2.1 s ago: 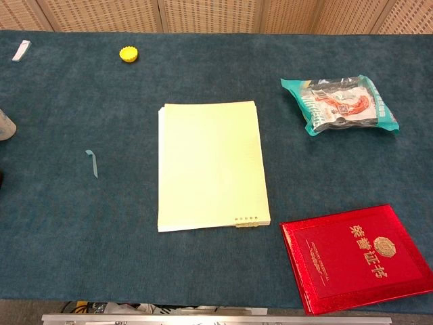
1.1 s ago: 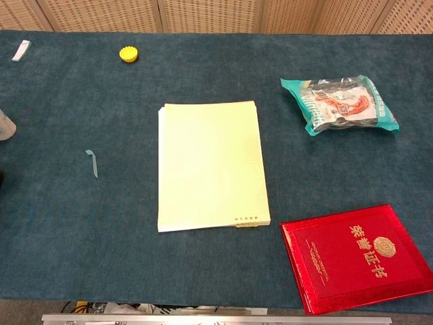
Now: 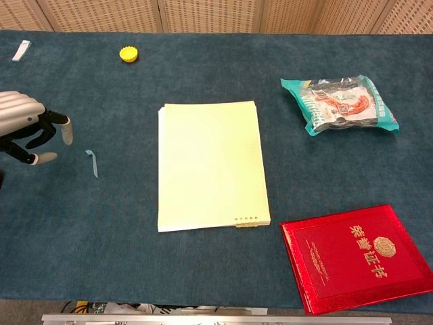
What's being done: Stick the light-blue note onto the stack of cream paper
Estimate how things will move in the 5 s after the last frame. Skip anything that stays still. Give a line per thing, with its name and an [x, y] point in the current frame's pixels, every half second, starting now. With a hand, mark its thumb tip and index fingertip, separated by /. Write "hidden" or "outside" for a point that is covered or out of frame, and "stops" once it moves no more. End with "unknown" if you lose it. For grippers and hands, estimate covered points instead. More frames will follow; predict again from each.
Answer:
light-blue sticky note: [93, 162] [93, 162] [93, 162] [93, 162] [93, 162] [94, 163] [94, 164] [94, 166] [94, 167] [102, 165] [136, 173]
five-fingered robot hand: [56, 156]/[68, 144] [83, 156]/[89, 149] [92, 164]/[99, 158] [91, 165]/[97, 159] [91, 167]/[99, 161] [90, 169]/[98, 163] [91, 171]/[99, 165] [93, 172]/[97, 168] [96, 171]/[96, 169] [106, 167]/[105, 164] [134, 170]/[133, 167]

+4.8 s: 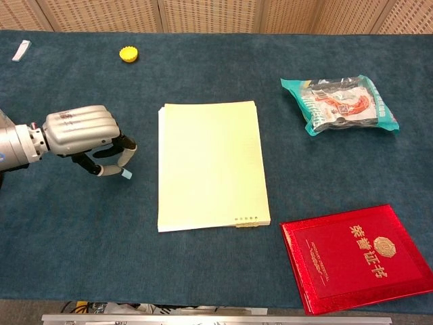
light-blue sticky note: [122, 171] [157, 175] [170, 176] [180, 178] [184, 171] stops
five-fingered robot hand: [121, 169]/[120, 166] [154, 171]/[153, 168] [169, 173]/[168, 169] [176, 173]/[177, 169] [173, 168]/[178, 163] [157, 174]/[169, 167] [147, 167]/[170, 172] [149, 173]/[176, 180] [151, 176]/[177, 183] [153, 179]/[179, 186] [153, 182]/[180, 189]

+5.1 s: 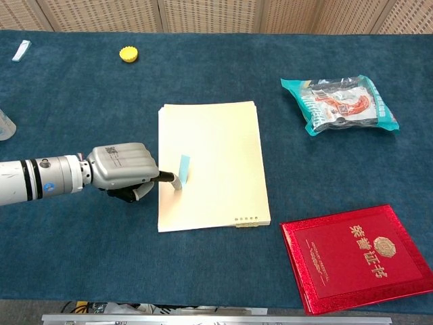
five-fingered robot hand: [153, 183]/[179, 190] [156, 184]/[182, 191] [157, 178]/[183, 185] [157, 173]/[183, 181] [158, 173]/[183, 182] [158, 175]/[184, 183] [152, 173]/[178, 181] [151, 179]/[177, 187] [150, 175]/[177, 182] [128, 157]/[154, 154] [61, 131]/[82, 96]

